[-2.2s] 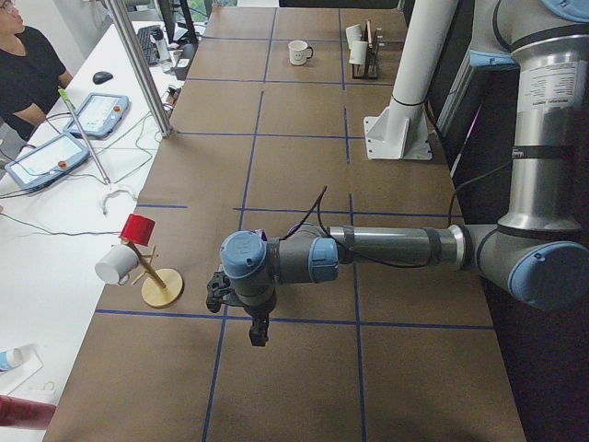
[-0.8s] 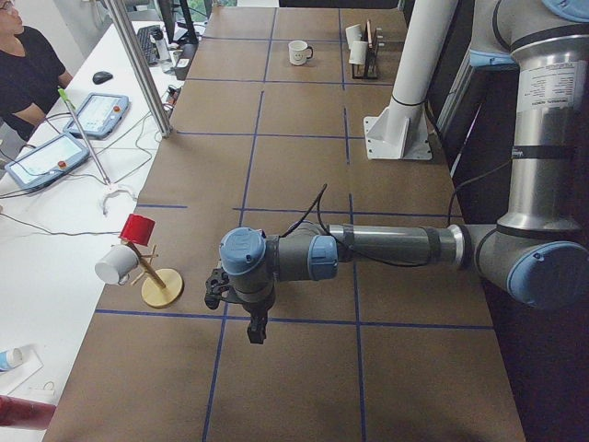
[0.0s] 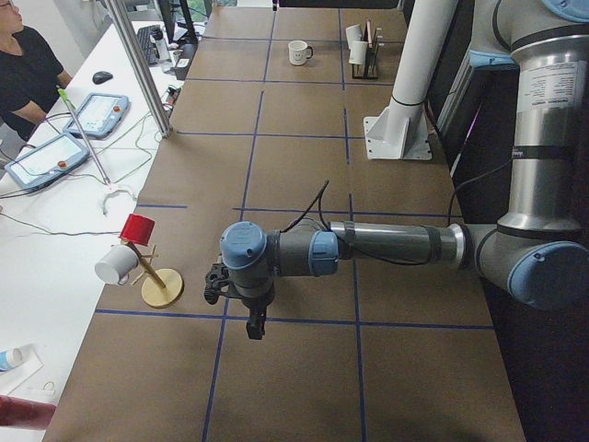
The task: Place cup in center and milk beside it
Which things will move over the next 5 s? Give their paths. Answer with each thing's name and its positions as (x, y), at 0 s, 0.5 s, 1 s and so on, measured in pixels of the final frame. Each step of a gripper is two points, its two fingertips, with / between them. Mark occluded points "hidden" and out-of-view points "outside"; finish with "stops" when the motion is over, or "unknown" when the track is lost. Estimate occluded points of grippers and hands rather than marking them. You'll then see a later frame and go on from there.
white smiley mug: (299, 52) (299, 52) (299, 52) (299, 52) (299, 52) (298, 51) (295, 47) (290, 44) (284, 73) (280, 96) (277, 109)
robot's left gripper: (261, 332)/(268, 298) (260, 331)/(267, 296) (260, 330)/(267, 296) (260, 330)/(267, 296) (260, 329)/(267, 295) (260, 329)/(267, 295) (260, 327)/(266, 293) (259, 323)/(265, 289) stops
robot's right gripper: (275, 10)/(276, 4) (280, 26)/(281, 21) (289, 36)/(290, 31) (295, 46)/(295, 39) (296, 48)/(296, 41) (296, 48)/(296, 44) (295, 44)/(295, 43) (288, 36)/(288, 36) (286, 65)/(286, 64) (282, 96)/(283, 96) (277, 107)/(277, 106)

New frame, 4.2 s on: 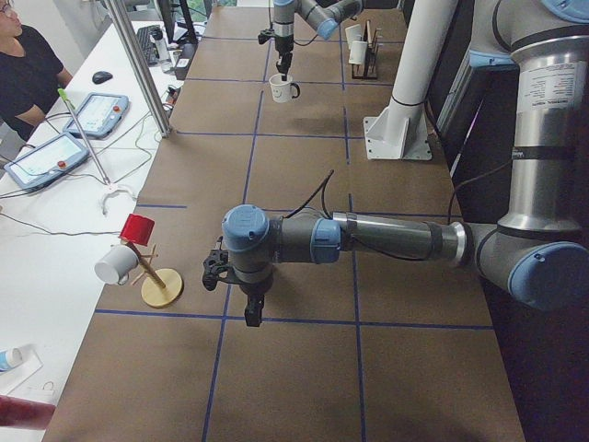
white smiley mug: (283, 88) (279, 101) (275, 114) (274, 120) stops
robot's left gripper: (258, 321)/(264, 287) (258, 320)/(264, 287) (258, 320)/(264, 287) (258, 320)/(264, 286) (258, 320)/(264, 286) (258, 319)/(264, 286) (253, 305)/(261, 272) (256, 254)/(264, 224) (255, 238)/(261, 210) (248, 242)/(253, 216) (248, 249)/(253, 224)
robot's right gripper: (285, 81)/(285, 80) (280, 101)/(281, 101) (275, 111)/(276, 110) (277, 113)/(278, 112) (279, 111)/(280, 110) (277, 113)/(282, 107) (272, 106)/(281, 97) (268, 82)/(276, 74) (268, 48)/(273, 40) (271, 32)/(274, 24) (271, 31)/(274, 24)

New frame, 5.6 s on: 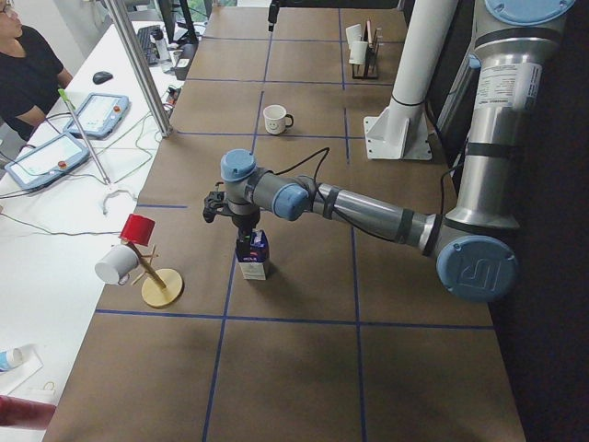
blue and white milk carton: (253, 255) (253, 254) (253, 241) (257, 202) (260, 164) (264, 133) (266, 127) (268, 121) (271, 121) (273, 122) (276, 123)
robot's left gripper: (247, 255)/(253, 230) (248, 254)/(252, 235) (248, 242)/(250, 231) (245, 196)/(248, 185) (256, 149)/(256, 140) (261, 121)/(261, 113) (266, 112)/(267, 105) (267, 111)/(267, 105) (269, 113)/(269, 107) (272, 114)/(272, 108) (272, 113)/(273, 99)
robot's right gripper: (271, 31)/(274, 24) (271, 32)/(273, 24) (270, 32)/(273, 24) (271, 29)/(273, 21) (275, 20)/(276, 12) (284, 8)/(282, 0) (287, 3)/outside stops

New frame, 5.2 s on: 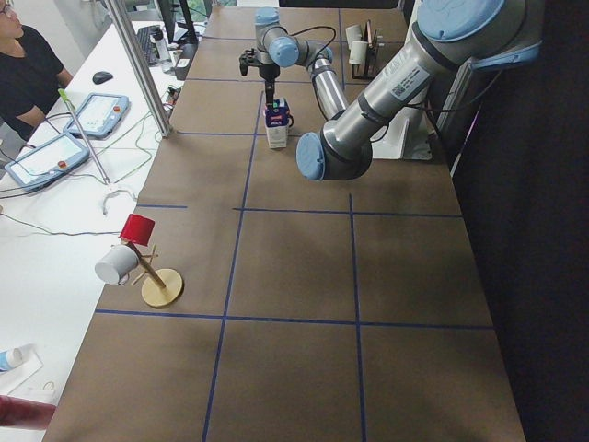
robot's left gripper: (271, 110)/(272, 95) (267, 108)/(268, 92) (256, 149)/(261, 131) (248, 203)/(256, 181) (242, 266)/(253, 237) (250, 322)/(260, 290) (258, 338)/(267, 305) stops
robot's right gripper: (287, 4)/outside (289, 3)/outside (298, 1)/outside stops

